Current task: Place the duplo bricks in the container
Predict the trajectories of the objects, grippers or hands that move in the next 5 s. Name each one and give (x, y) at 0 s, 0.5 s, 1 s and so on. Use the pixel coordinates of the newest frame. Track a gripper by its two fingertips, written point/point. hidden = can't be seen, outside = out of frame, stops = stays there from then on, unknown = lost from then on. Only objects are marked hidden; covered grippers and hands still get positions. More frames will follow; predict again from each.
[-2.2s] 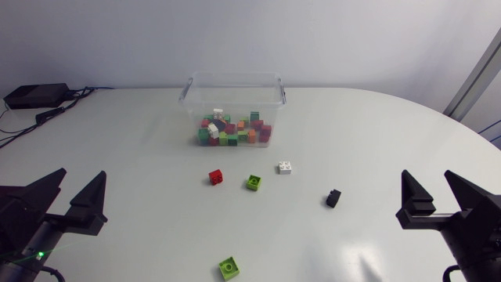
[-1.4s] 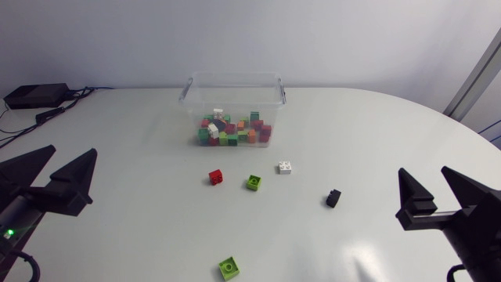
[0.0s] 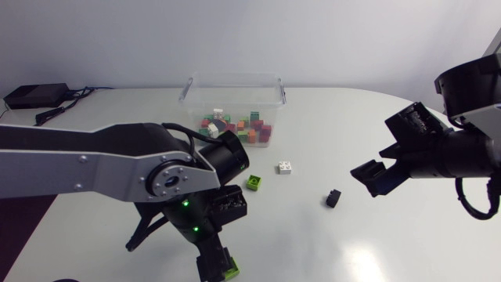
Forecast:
lime green duplo brick: (229, 268) hidden hidden hidden (229, 268) hidden hidden (218, 125) hidden hidden (248, 117)
black duplo brick: (333, 198) (333, 198) (333, 198) (333, 198) (333, 198) (333, 198) (333, 197) (333, 197) (310, 151) (287, 107) (264, 86)
robot's left gripper: (209, 235)/(220, 272) (215, 252)/outside (222, 260)/outside (224, 253)/(234, 280) (225, 254)/(233, 277) (223, 264)/(228, 279) (218, 200)/(225, 212) (208, 131)/(217, 138) (205, 88)/(214, 91) (202, 76)/(221, 81) (173, 75)/(200, 89)
robot's right gripper: (347, 179)/(377, 159) (338, 199)/(360, 174) (343, 207)/(359, 181) (344, 207)/(359, 181) (343, 208)/(357, 181) (331, 207)/(342, 182) (330, 210)/(338, 189) (330, 203)/(333, 195) (305, 162)/(309, 154) (282, 116)/(288, 109) (257, 90)/(264, 85)

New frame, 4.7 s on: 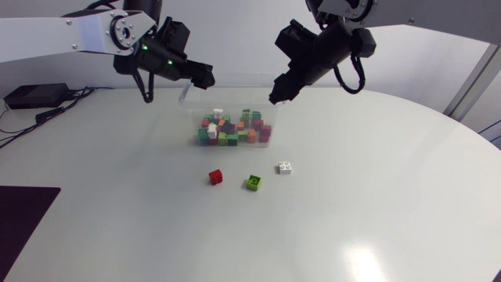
black duplo brick: (276, 96) (256, 80) (254, 96) hidden hidden hidden hidden hidden hidden hidden hidden
red duplo brick: (215, 177) (215, 177) (215, 177) (216, 177) (216, 177) (214, 175) (207, 122) (200, 61) (207, 65) (243, 100) (265, 121)
white duplo brick: (285, 167) (285, 167) (285, 167) (285, 167) (285, 167) (285, 167) (285, 167) (286, 167) (292, 145) (275, 98) (258, 70)
robot's left gripper: (191, 78)/(215, 86) (180, 114)/(201, 135) (194, 152)/(205, 179) (205, 161)/(213, 185) (213, 171)/(218, 188) (210, 179)/(212, 185) (203, 131)/(207, 137) (198, 73)/(205, 77) (207, 74)/(214, 77) (190, 76)/(214, 85) (176, 97)/(198, 115)
robot's right gripper: (270, 104)/(277, 98) (251, 87)/(259, 82) (241, 86)/(258, 77) (259, 82)/(285, 68) (275, 133)/(302, 120) (274, 162)/(301, 155) (271, 171)/(297, 169) (281, 170)/(292, 169) (287, 148)/(298, 148) (273, 102)/(284, 102) (246, 75)/(257, 75)

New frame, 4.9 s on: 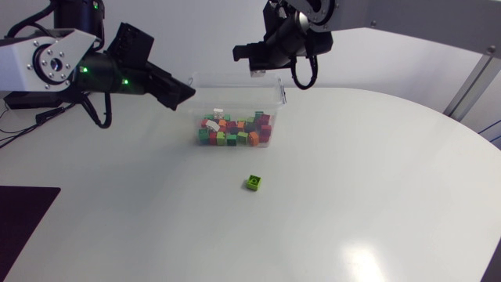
white duplo brick: (258, 70) hidden (244, 125) (244, 125) hidden hidden hidden hidden hidden hidden (244, 125)
lime green duplo brick: (254, 183) (254, 183) (254, 183) (254, 183) (255, 184) (255, 185) (256, 186) (257, 183) (247, 164) hidden hidden
robot's left gripper: (172, 81)/(197, 97) (195, 130)/(207, 157) (231, 170)/(230, 202) (247, 175)/(241, 202) (258, 176)/(251, 200) (261, 178)/(254, 200) (255, 183)/(249, 201) (256, 184)/(256, 195) (246, 166)/(247, 176) (231, 88)/(237, 95) (226, 61)/(234, 65)
robot's right gripper: (251, 72)/(262, 72) (232, 89)/(252, 86) (261, 72)/(291, 70) (298, 81)/(330, 80) (311, 96)/(342, 94) (317, 90)/(349, 88) (321, 93)/(353, 91) (330, 91)/(362, 88) (336, 101)/(369, 98) (349, 113)/(383, 109) (357, 121)/(392, 117)

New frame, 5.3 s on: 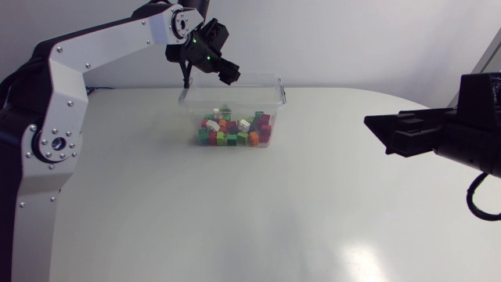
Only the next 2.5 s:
lime green duplo brick: (225, 112) (231, 124) stops
robot's left gripper: (219, 73)/(236, 82) (164, 29)/(196, 44) (95, 29)/(138, 45) (31, 46)/(85, 55) (2, 93)/(61, 100) (34, 144)/(85, 148)
robot's right gripper: (359, 123)/(395, 119) (379, 122)/(420, 117) (402, 140)/(452, 131) (417, 156)/(472, 145) (414, 167)/(469, 158) (401, 172)/(450, 166)

